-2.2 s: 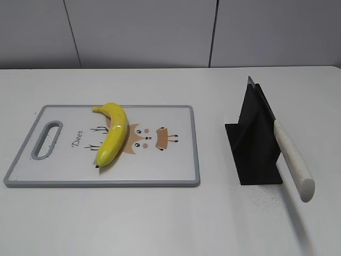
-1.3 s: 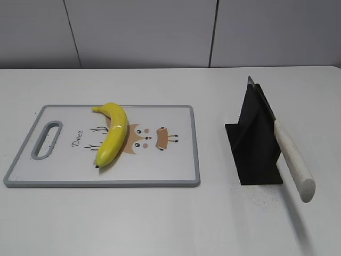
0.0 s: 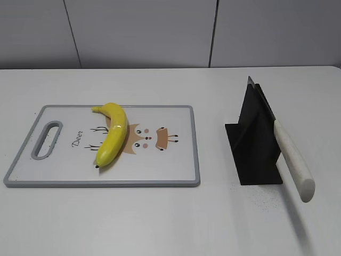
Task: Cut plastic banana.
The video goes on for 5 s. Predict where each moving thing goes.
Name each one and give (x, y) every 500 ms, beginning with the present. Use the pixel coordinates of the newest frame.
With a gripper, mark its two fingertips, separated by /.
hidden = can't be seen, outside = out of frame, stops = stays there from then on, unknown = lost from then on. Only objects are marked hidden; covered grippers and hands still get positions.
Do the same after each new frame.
knife with white handle: (279, 133) (279, 133) (279, 133) (280, 134) (281, 135) (281, 136) (281, 125) (275, 95) (269, 60) (252, 23) (219, 12)
right gripper: outside outside (319, 154)/(340, 159) (305, 162)/(325, 167) (292, 171)/(309, 174) (278, 180)/(294, 182) (279, 165)/(295, 167) (278, 120)/(293, 121) (274, 77)/(290, 76) (261, 41)/(276, 39) (237, 29)/(250, 24)

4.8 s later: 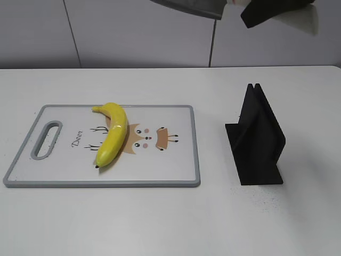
knife with white handle: (230, 6) (201, 21) (173, 36) (144, 51) (135, 55) (127, 59) (129, 68) (137, 88) (142, 106) (143, 116) (143, 116)
left gripper: outside outside outside (66, 60)/(63, 36) (77, 68)/(78, 53) (78, 63)/(78, 57) (81, 75)/(81, 70) (92, 91)/(91, 87) (99, 111)/(98, 106) (102, 120)/(101, 115) (103, 120)/(103, 115)
right gripper: (246, 24)/(258, 20) (224, 36)/(236, 31) (203, 47)/(214, 41) (181, 59)/(192, 52) (175, 62)/(184, 56) (169, 66)/(179, 60) (170, 74)/(179, 67) (177, 97)/(184, 89) (180, 116)/(186, 108) (181, 126)/(188, 118) (181, 126)/(188, 118)

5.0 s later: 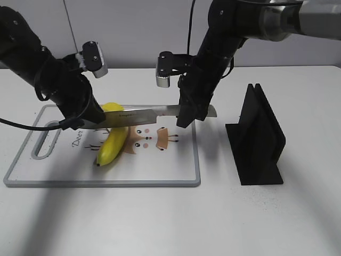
knife with white handle: (143, 116) (143, 116) (142, 115) (143, 101) (149, 97) (145, 71) (154, 45) (164, 18) (186, 3) (228, 5) (274, 17)
left gripper: (103, 120)/(103, 115) (104, 120)/(103, 115) (102, 119)/(102, 114) (97, 95)/(94, 83) (95, 66)/(87, 45) (82, 35)/(78, 25) (42, 42)/(42, 35) outside outside outside outside
right gripper: (181, 126)/(188, 118) (181, 126)/(188, 118) (181, 125)/(187, 117) (179, 111)/(185, 103) (182, 100)/(188, 92) (179, 78)/(187, 70) (177, 57)/(188, 52) (174, 33)/(187, 33) (188, 13)/(203, 15) (227, 17)/(243, 19) (271, 34)/(289, 36)

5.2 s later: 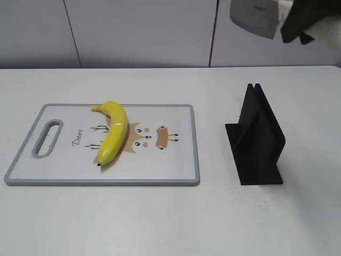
knife with white handle: (288, 21) (305, 37) (305, 44) (302, 51) (292, 67) (284, 87) (279, 102) (278, 115) (276, 119) (274, 122) (274, 122)
right gripper: (285, 40)/(304, 42) (311, 60)/(330, 61) (308, 68)/(327, 69) (303, 75)/(321, 76) (290, 86)/(307, 86) (281, 103)/(297, 103) (276, 120)/(292, 120) (274, 138)/(290, 137) (267, 143)/(294, 143) (260, 134)/(306, 136) (295, 105)/(329, 108)

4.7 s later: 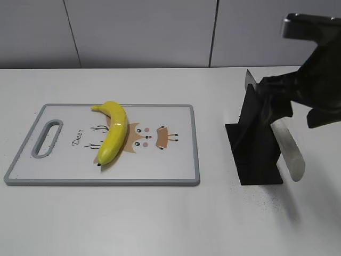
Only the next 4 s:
right gripper: (265, 122)/(311, 125) (317, 93)/(340, 96) outside outside outside outside outside outside outside

